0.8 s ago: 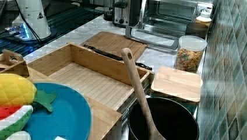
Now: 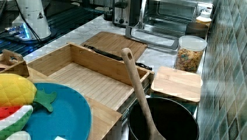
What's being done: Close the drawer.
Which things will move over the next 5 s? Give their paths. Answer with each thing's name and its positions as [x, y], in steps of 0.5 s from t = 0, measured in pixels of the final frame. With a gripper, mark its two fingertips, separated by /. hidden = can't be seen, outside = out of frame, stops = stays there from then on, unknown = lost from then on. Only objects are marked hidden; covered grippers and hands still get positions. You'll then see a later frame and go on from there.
wooden drawer with black handle: [90, 79] [90, 79] [90, 79] [90, 79] [89, 80] [88, 80] [81, 86] [64, 98] [48, 110] [44, 113] [39, 116]
black robot gripper: outside outside outside [134, 46]/[137, 46] [128, 51]/[130, 51] [120, 56]/[122, 57] [110, 63]/[113, 64] [98, 71]/[101, 72] [86, 80]/[89, 80] [82, 83]/[85, 84] [77, 86]/[80, 87]

